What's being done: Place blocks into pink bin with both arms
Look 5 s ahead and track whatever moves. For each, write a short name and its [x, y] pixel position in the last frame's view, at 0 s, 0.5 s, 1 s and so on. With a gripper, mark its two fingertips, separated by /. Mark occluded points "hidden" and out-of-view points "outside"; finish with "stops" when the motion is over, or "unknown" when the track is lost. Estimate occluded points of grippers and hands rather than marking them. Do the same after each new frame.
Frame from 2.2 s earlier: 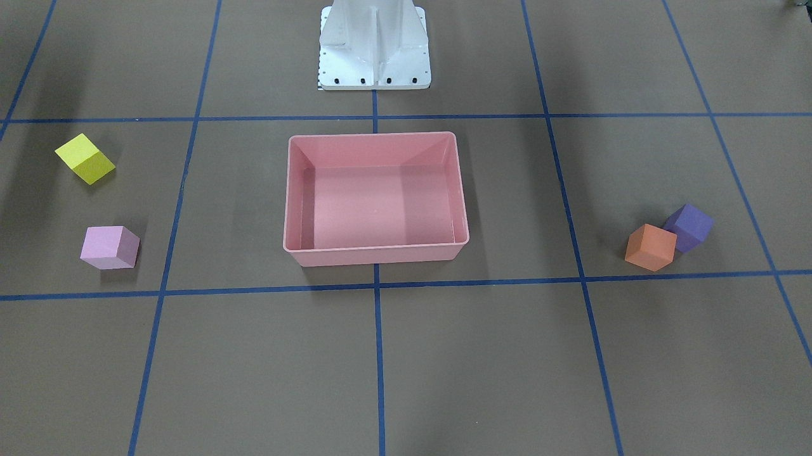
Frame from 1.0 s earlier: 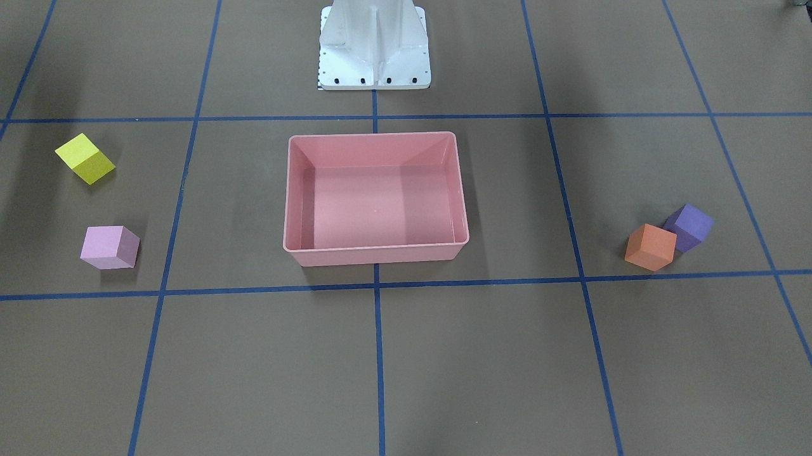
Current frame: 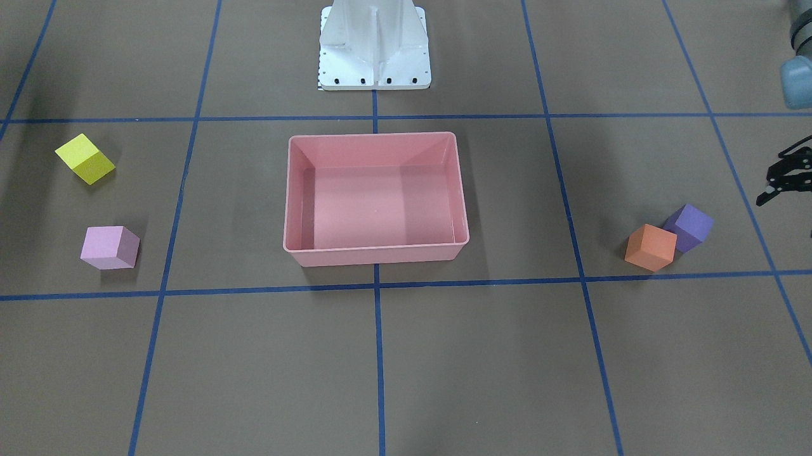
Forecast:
purple block: [689, 227] [689, 227] [689, 227] [689, 227] [690, 223] [693, 205] [696, 187] [645, 171] [534, 158] [425, 147] [375, 174]
robot's left gripper: outside/[763, 203] [747, 256]/[705, 224] [735, 257]/[694, 228] [731, 247]/[691, 220] [708, 239]/[671, 214] [693, 236]/[667, 218] [703, 214]/[678, 196] [693, 168]/[665, 148] [561, 168]/[533, 150] [436, 153]/[407, 140] [423, 154]/[376, 136]

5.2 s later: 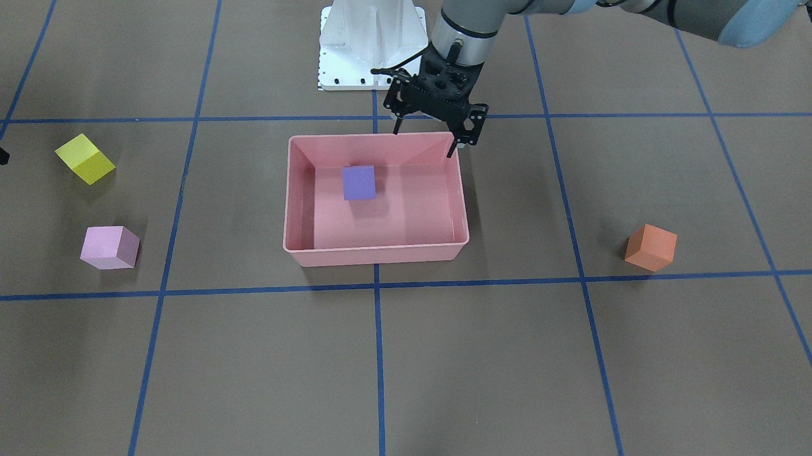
yellow block: [85, 158] [85, 158] [85, 158] [85, 158] [85, 158] [87, 160] [93, 165] [128, 196] [200, 205] [274, 213] [335, 221]
robot's left gripper: [447, 155]/[400, 134] [627, 186]/[577, 156] [751, 192]/[695, 164] [761, 191]/[705, 164] [761, 190]/[705, 163] [761, 190]/[704, 163] [762, 190]/[705, 162] [763, 189]/[706, 164] [759, 192]/[702, 168] [756, 219]/[701, 196] [747, 232]/[693, 209]
robot's right gripper: [4, 162]/outside [43, 147]/outside [70, 135]/[21, 157] [87, 133]/[41, 155] [94, 142]/[51, 164] [99, 150]/[60, 170] [107, 159]/[80, 173] [146, 190]/[116, 201] [234, 190]/[201, 195] [328, 191]/[295, 191] [342, 181]/[290, 181]

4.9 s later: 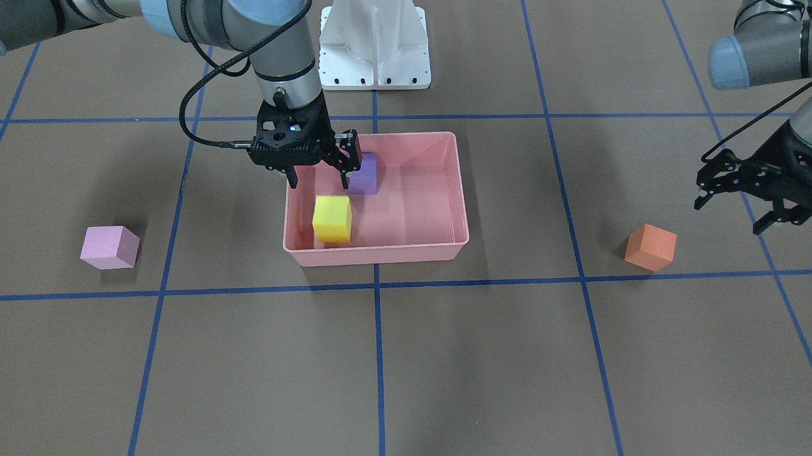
orange block: [651, 247] [651, 247] [651, 247] [651, 248] [643, 244] [601, 224] [559, 204] [519, 195] [481, 198] [443, 201] [424, 203]
robot's left gripper: [751, 232]/[697, 208] [723, 230]/[673, 206] [701, 244]/[655, 221] [676, 260]/[633, 240] [672, 261]/[629, 242] [658, 256]/[629, 242] [625, 225]/[592, 212] [480, 178]/[445, 169] [457, 163]/[407, 149] [581, 178]/[530, 158] [706, 208]/[648, 186]
robot's right gripper: [345, 183]/[293, 183] [303, 193]/[246, 196] [225, 204]/[163, 213] [203, 200]/[141, 210] [201, 200]/[138, 210] [196, 199]/[133, 210] [128, 205]/[61, 221] [68, 203]/outside [56, 205]/outside [66, 199]/[10, 211] [113, 214]/[61, 222]

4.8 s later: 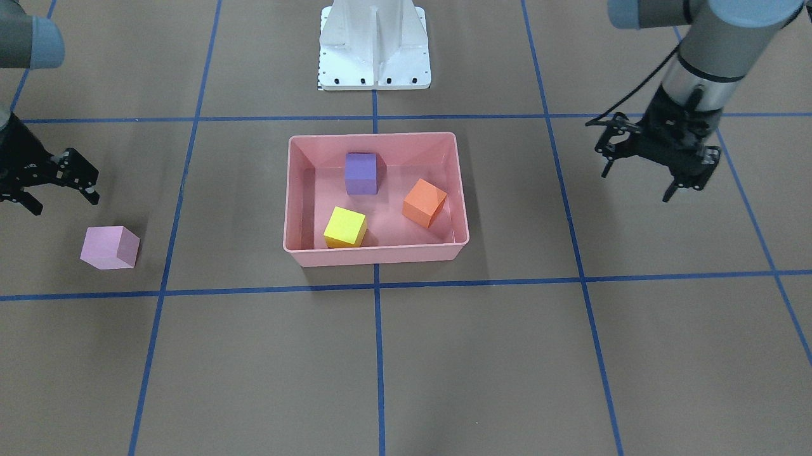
light pink block: [110, 247] [110, 247] [109, 247] [107, 246] [118, 246] [166, 233] [236, 209] [311, 182] [341, 192] [368, 205] [382, 212]
robot's left gripper: [661, 197]/[606, 175] [714, 211]/[656, 188] [715, 211]/[656, 189] [713, 211]/[655, 189] [713, 211]/[654, 189] [715, 210]/[656, 189] [762, 203]/[700, 190] outside/[752, 185] outside/[758, 185] outside/[758, 186] outside/[789, 187]
robot's right gripper: [95, 203]/[42, 212] [119, 228]/[68, 235] [119, 241]/[69, 248] [131, 246]/[82, 254] [131, 249]/[97, 255] [179, 242]/[144, 247] [246, 213]/[209, 215] [326, 190]/[291, 189] [380, 182]/[333, 177] [369, 190]/[313, 184] [239, 216]/[176, 218]

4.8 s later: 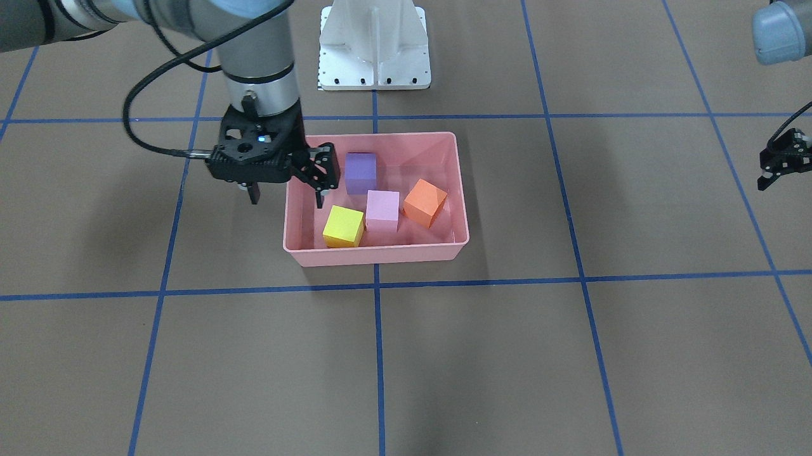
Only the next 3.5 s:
robot's left gripper: outside/[764, 186] outside outside outside stops
robot's right gripper: [319, 205]/[260, 202] [144, 223]/[75, 232] outside outside outside stops

